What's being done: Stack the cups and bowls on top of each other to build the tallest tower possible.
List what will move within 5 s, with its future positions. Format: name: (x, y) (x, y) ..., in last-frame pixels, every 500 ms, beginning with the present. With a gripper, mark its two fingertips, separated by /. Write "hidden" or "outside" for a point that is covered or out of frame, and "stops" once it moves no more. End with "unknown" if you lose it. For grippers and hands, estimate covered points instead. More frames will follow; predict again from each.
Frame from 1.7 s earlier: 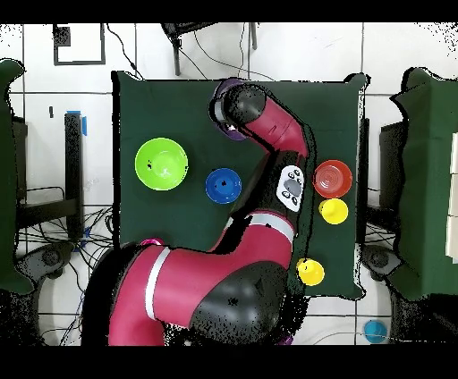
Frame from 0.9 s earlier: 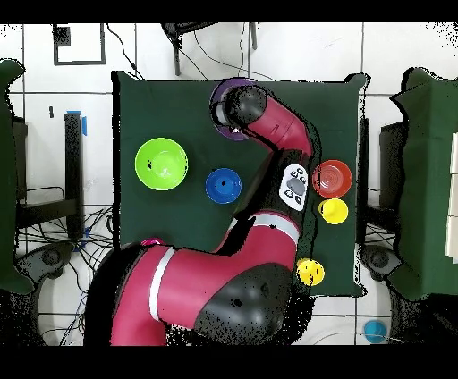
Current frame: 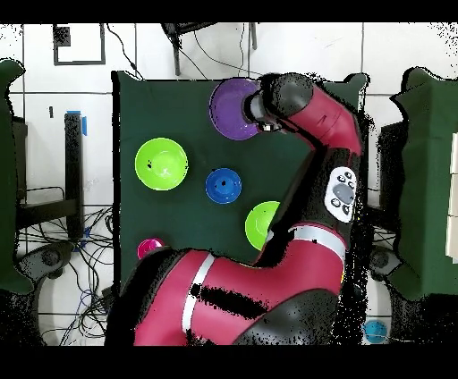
gripper: (261, 109)/(263, 124) (276, 77)/(281, 92) (272, 50)/(283, 62) (235, 47)/(249, 54) (195, 51)/(211, 57) (181, 56)/(197, 61) (189, 62)/(205, 66) (197, 71)/(212, 75) (202, 81)/(217, 85) (209, 89)/(224, 93) (213, 90)/(227, 93)

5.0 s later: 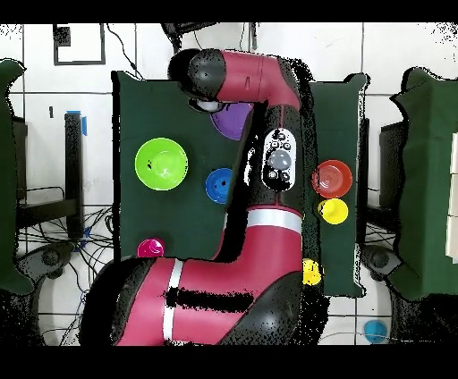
gripper: (213, 90)/(227, 93) (207, 85)/(221, 88) (204, 86)/(219, 89) (209, 88)/(223, 91) (211, 88)/(226, 91) (210, 89)/(225, 92) (210, 89)/(225, 91) (210, 89)/(225, 91) (215, 96)/(218, 96) stops

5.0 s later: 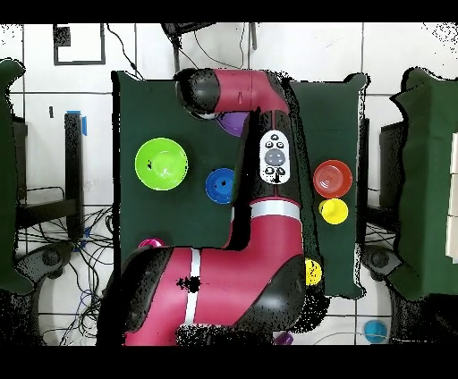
large purple bowl: (243, 107) (244, 105) (247, 104) (255, 103) (274, 99) hidden (266, 102) (264, 103) (265, 108) stops
gripper: (216, 94)/(216, 94) (216, 93)/(216, 93) (218, 90)/(218, 90) (227, 92)/(227, 92) (242, 87)/(242, 87) (254, 88)/(254, 88) (246, 92)/(246, 92) (236, 96)/(236, 96) (240, 103)/(240, 103) (244, 109)/(244, 109) (242, 109)/(242, 109)

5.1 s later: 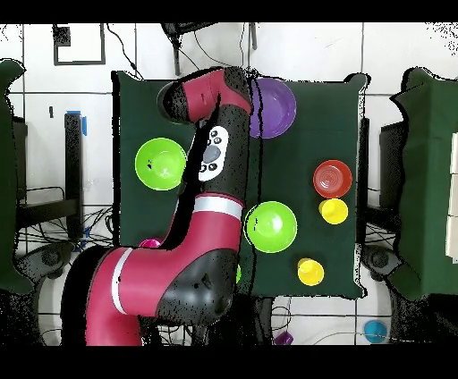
large purple bowl: (265, 108) (251, 111) (246, 110) (245, 110) (246, 110) (248, 110) (249, 109) (248, 105) (248, 105) (251, 112) (251, 112)
gripper: (240, 109)/(240, 109) (228, 111)/(228, 111) (221, 111)/(221, 111) (221, 109)/(221, 109) (221, 106)/(221, 106) (225, 106)/(225, 106) (225, 105)/(225, 105) (224, 102)/(224, 102) (222, 100)/(225, 100) (220, 104)/(231, 103) (227, 105)/(239, 105)

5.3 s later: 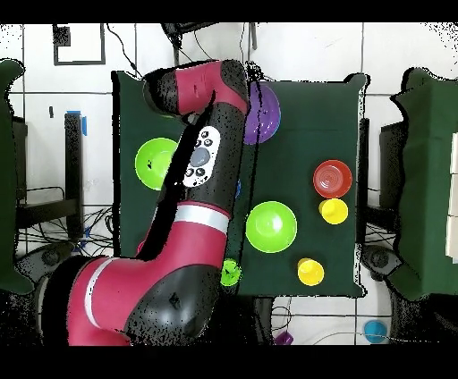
gripper: (228, 106)/(240, 107) (229, 99)/(243, 101) (228, 95)/(242, 97) (223, 97)/(237, 98) (222, 99)/(236, 100) (222, 101)/(236, 102) (223, 109)/(236, 110) (222, 109)/(235, 110) (216, 102)/(229, 103) (214, 99)/(227, 99) (216, 102)/(229, 103)

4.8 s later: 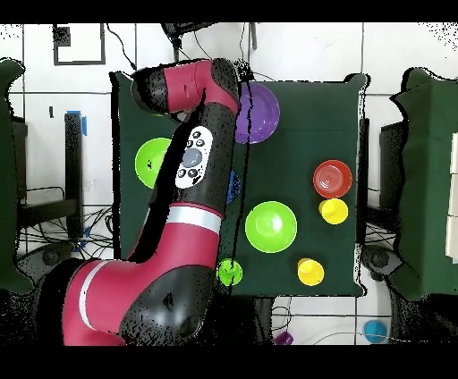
gripper: (215, 99)/(228, 100) (216, 105)/(229, 106) (217, 108)/(229, 109) (217, 110)/(229, 110) (217, 112)/(229, 113) (218, 116)/(230, 116) (218, 116)/(230, 116) (218, 114)/(230, 115) (214, 103)/(227, 103) (213, 94)/(227, 96) (219, 119)/(233, 122)

